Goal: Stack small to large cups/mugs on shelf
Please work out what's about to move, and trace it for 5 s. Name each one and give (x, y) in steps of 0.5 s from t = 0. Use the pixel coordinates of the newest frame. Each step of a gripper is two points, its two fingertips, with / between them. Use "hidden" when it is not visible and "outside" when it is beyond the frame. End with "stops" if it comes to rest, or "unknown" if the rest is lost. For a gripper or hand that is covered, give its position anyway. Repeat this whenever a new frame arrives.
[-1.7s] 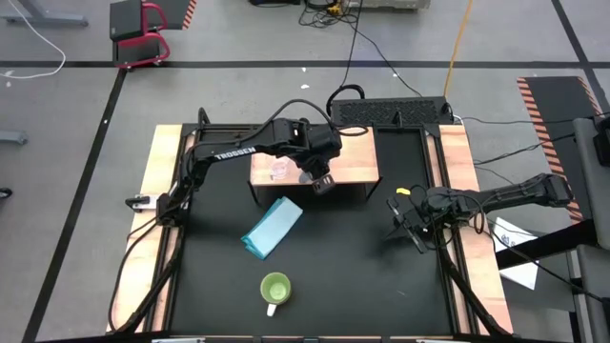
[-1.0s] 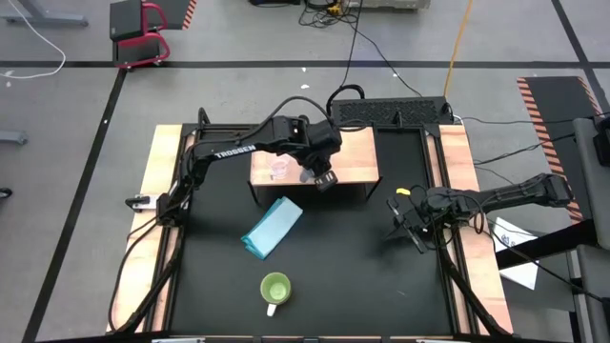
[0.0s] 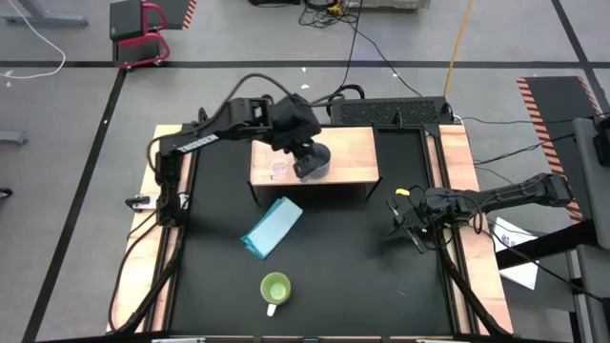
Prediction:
left gripper: (299, 152)/(295, 144) (287, 158)/(285, 151) (278, 163)/(276, 158) (270, 170)/(269, 167) (262, 183)/(262, 181) (254, 190)/(254, 188) (250, 201)/(250, 199) (250, 203)/(250, 201) (250, 212)/(250, 211) (252, 225)/(252, 223) (256, 236)/(257, 235)

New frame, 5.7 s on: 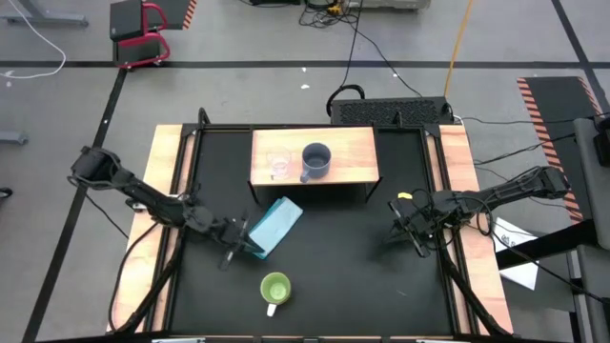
left gripper: (263, 252)/(264, 251) (267, 261)/(268, 259) (271, 270)/(272, 268) (274, 279)/(276, 277) (275, 281)/(277, 279) (270, 280)/(274, 276) (264, 284)/(274, 282) (263, 286)/(276, 282) (261, 288)/(278, 283) (261, 287)/(280, 280) (261, 284)/(281, 276)

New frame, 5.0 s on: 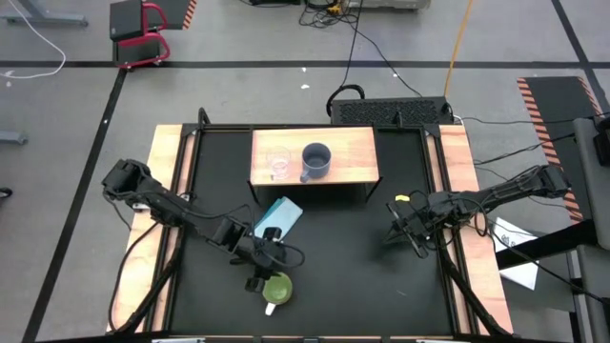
green mug with white handle: (276, 290) (276, 289) (275, 289) (275, 288) (273, 291) (272, 284) (269, 263) (276, 248) (284, 234) (301, 208) (321, 195)
left gripper: (261, 284)/(281, 276) (262, 284)/(281, 278) (262, 285)/(281, 280) (264, 283)/(281, 278) (269, 279)/(275, 276) (269, 273)/(274, 270) (269, 248)/(274, 246) (274, 232)/(277, 229) (278, 216)/(281, 212) (291, 193)/(293, 190) (314, 178)/(316, 175)

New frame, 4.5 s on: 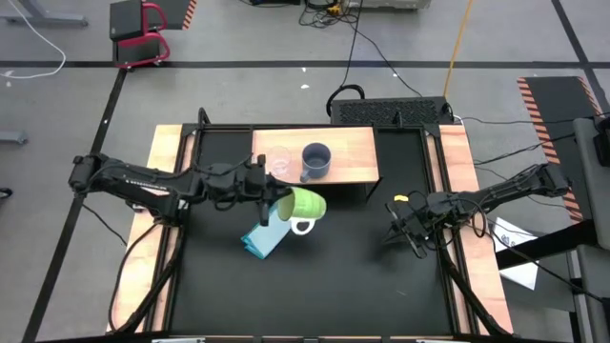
green mug with white handle: (301, 208) (321, 195) (338, 179) (353, 165) (366, 154) (364, 151) (355, 155) (345, 159) (337, 178) (331, 208) (329, 218)
left gripper: (291, 193)/(293, 190) (314, 178)/(316, 175) (334, 161)/(335, 157) (350, 146)/(351, 142) (364, 136)/(365, 132) (363, 134)/(364, 131) (354, 139)/(355, 135) (345, 143)/(347, 140) (336, 164)/(338, 161) (327, 195)/(331, 193) (324, 207)/(328, 205)

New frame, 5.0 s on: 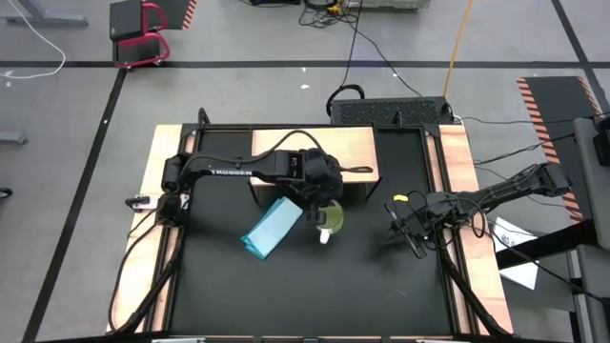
green mug with white handle: (329, 218) (328, 215) (328, 212) (326, 222) (324, 240) (329, 248) (330, 257) (332, 265) (332, 265) (332, 265) (331, 271)
left gripper: (324, 207)/(328, 205) (324, 204)/(327, 202) (323, 200)/(327, 198) (322, 210)/(326, 208) (320, 229)/(324, 227) (325, 237)/(329, 235) (326, 246)/(330, 244) (328, 254)/(332, 252) (328, 254)/(332, 252) (328, 254)/(332, 252) (327, 260)/(331, 258)

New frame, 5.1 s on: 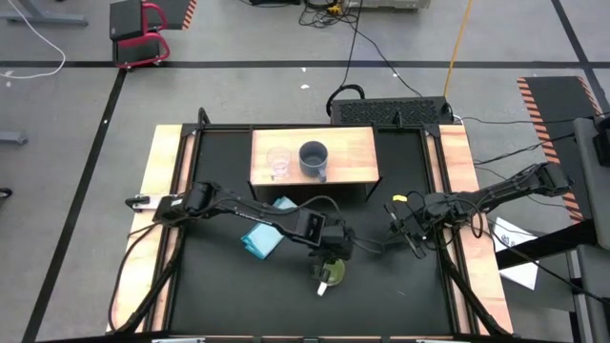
left gripper: (327, 262)/(331, 260) (327, 262)/(331, 260) (324, 263)/(332, 261) (319, 265)/(333, 262) (315, 266)/(333, 265) (312, 265)/(329, 264) (305, 260)/(321, 259) (292, 249)/(308, 245) (276, 227)/(287, 220) (260, 197)/(265, 190) (256, 198)/(258, 194)

